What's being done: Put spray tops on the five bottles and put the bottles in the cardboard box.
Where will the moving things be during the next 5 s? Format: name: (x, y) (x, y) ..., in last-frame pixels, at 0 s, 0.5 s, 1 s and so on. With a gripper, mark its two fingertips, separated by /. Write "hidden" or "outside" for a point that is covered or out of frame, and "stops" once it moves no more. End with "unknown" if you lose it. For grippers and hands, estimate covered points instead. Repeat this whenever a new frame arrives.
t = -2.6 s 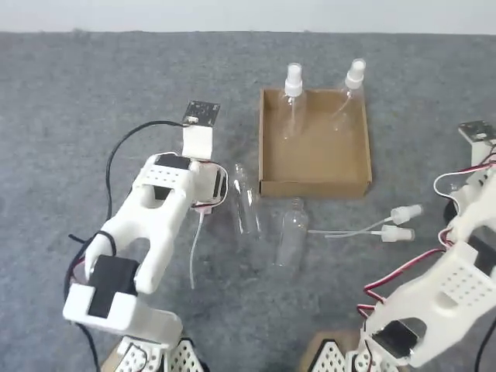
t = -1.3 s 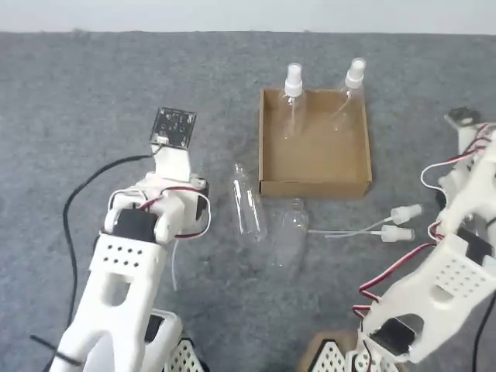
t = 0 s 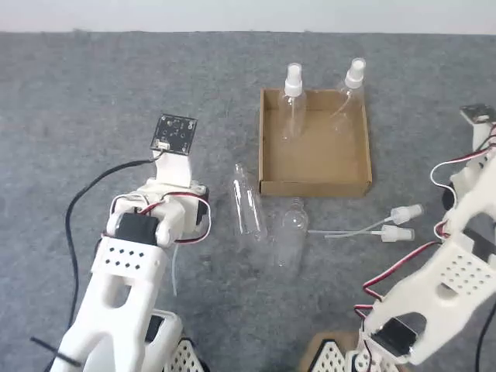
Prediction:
white spray top with tube: (178, 235) (178, 235) (178, 235) (178, 235) (178, 235) (178, 235) (178, 235) (160, 211) (126, 167) (113, 136) (141, 141)
left gripper: (180, 204)/(194, 205) (180, 204)/(194, 205) (180, 204)/(194, 205) (180, 204)/(194, 205) (180, 204)/(194, 205) (180, 204)/(194, 205) (180, 204)/(194, 205) (156, 171)/(171, 171) (110, 119)/(130, 115) (76, 97)/(98, 89) (108, 104)/(129, 97)
right gripper: (446, 204)/(481, 204) (445, 213)/(479, 210) (444, 220)/(476, 214) (444, 214)/(476, 207) (447, 211)/(477, 203) (449, 212)/(477, 202) (455, 208)/(481, 197) (410, 177)/(437, 168) (281, 192)/(303, 175) (226, 215)/(249, 195) (218, 217)/(244, 194)

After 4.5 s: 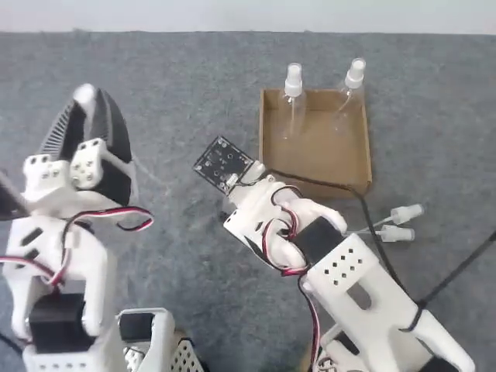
white spray top with tube: (113, 136) (141, 141) (168, 146) (198, 161) (212, 168) (220, 173) (225, 176) (226, 177) (226, 176) (234, 141) (222, 112)
clear plastic bottle: hidden hidden hidden (243, 219) (241, 205) (241, 204) (240, 204) (240, 204) (240, 203) (245, 171) (230, 147)
left gripper: (76, 97)/(98, 89) (108, 104)/(129, 97) (140, 111)/(160, 104) (176, 127)/(195, 121) (188, 137)/(209, 132) (171, 122)/(203, 119) (173, 117)/(209, 117) (201, 126)/(230, 128) (177, 123)/(213, 124) (171, 156)/(210, 161) (195, 183)/(245, 204)
right gripper: (226, 215)/(249, 195) (218, 217)/(244, 194) (211, 219)/(239, 193) (209, 219)/(236, 191) (209, 199)/(236, 170) (209, 196)/(236, 170) (210, 195)/(236, 170) (210, 197)/(236, 173) (209, 195)/(236, 171) (215, 156)/(246, 133) (203, 128)/(235, 108)

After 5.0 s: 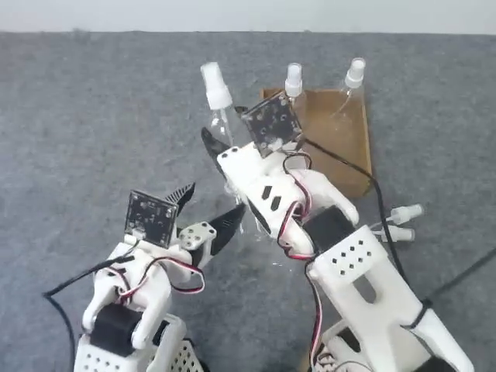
white spray top with tube: (222, 112) (232, 134) (242, 142) (284, 102) (294, 98) (292, 107) (292, 114) (297, 116) (300, 117) stops
clear plastic bottle: (230, 147) (237, 168) (247, 173) (284, 134) (293, 128) (292, 133) (293, 137) (295, 138) stops
left gripper: (195, 183)/(245, 204) (199, 181)/(247, 208) (199, 181)/(247, 209) (173, 176)/(200, 182) (165, 173)/(182, 173) (164, 171)/(174, 171) (163, 169)/(168, 170) stops
right gripper: (203, 128)/(235, 108) (211, 149)/(245, 127) (219, 156)/(253, 135) (262, 121)/(297, 108) (273, 114)/(307, 105) (273, 117)/(306, 109) (273, 119)/(307, 113) (277, 120)/(312, 114) (278, 121)/(315, 115) (279, 122)/(314, 115) (280, 122)/(321, 110)

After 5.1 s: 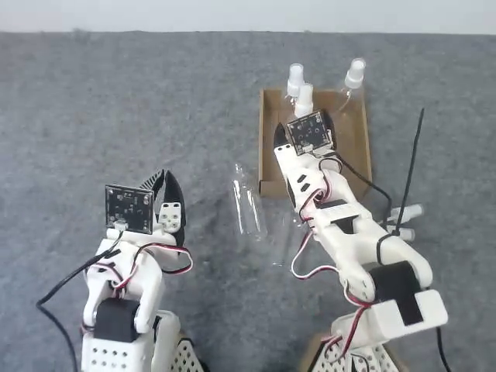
clear plastic bottle: (292, 236) (292, 236) (292, 236) (292, 236) hidden (277, 229) (269, 219) (356, 186) (435, 167) (449, 197) (452, 208)
right gripper: (280, 122)/(323, 109) (292, 140)/(336, 128) (294, 167)/(338, 157) (285, 206)/(326, 198) (275, 237)/(312, 229) (267, 237)/(294, 229) (258, 226)/(282, 214) (345, 196)/(370, 186) (424, 180)/(450, 172) (437, 209)/(464, 202) (428, 215)/(454, 210)

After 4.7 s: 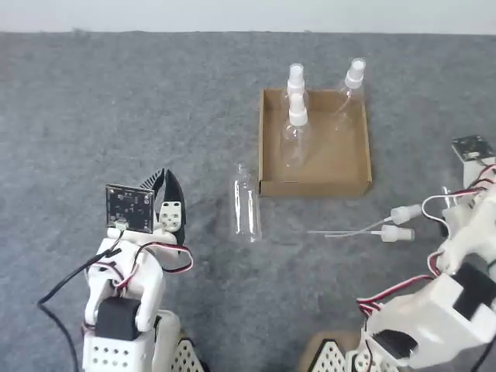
white spray top with tube: (386, 221) (386, 221) (386, 221) (386, 223) (386, 229) (393, 221) (364, 191) (291, 213) (219, 236) (214, 235) (213, 241)
white spray top with tube: (374, 233) (374, 233) (374, 233) (374, 235) (374, 239) (379, 257) stops
left gripper: (163, 168)/(168, 169) (163, 168)/(168, 169) (163, 168)/(168, 169) (163, 168)/(168, 169) (163, 168)/(168, 169) (163, 168)/(168, 169) (155, 169)/(160, 169) (136, 180)/(141, 179) (116, 191)/(122, 190) (120, 194)/(126, 193) (118, 184)/(124, 184)
right gripper: (442, 219)/(468, 212) (421, 212)/(447, 209) (400, 205)/(426, 206) (399, 203)/(421, 215) (398, 204)/(412, 215) (401, 190)/(414, 198) (367, 155)/(383, 158) (285, 183)/(300, 181) (202, 211)/(216, 205) (205, 211)/(222, 206) (212, 215)/(235, 208)

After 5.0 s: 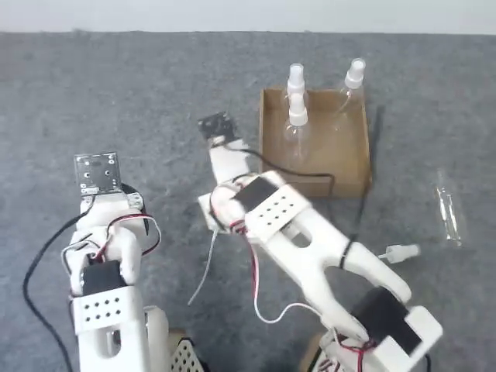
white spray top with tube: (379, 257) (379, 257) (379, 257) (379, 257) (379, 257) (379, 257) (377, 258) (375, 259) (376, 261) (377, 266) (377, 271)
right gripper: (212, 215)/(235, 208) (292, 186)/(315, 182) (356, 225)/(378, 226) (376, 253)/(399, 256) (377, 263)/(401, 268) (387, 252)/(409, 262) (393, 244)/(413, 257) (395, 242)/(412, 257) (399, 242)/(413, 257) (396, 243)/(410, 256) (391, 244)/(405, 255)

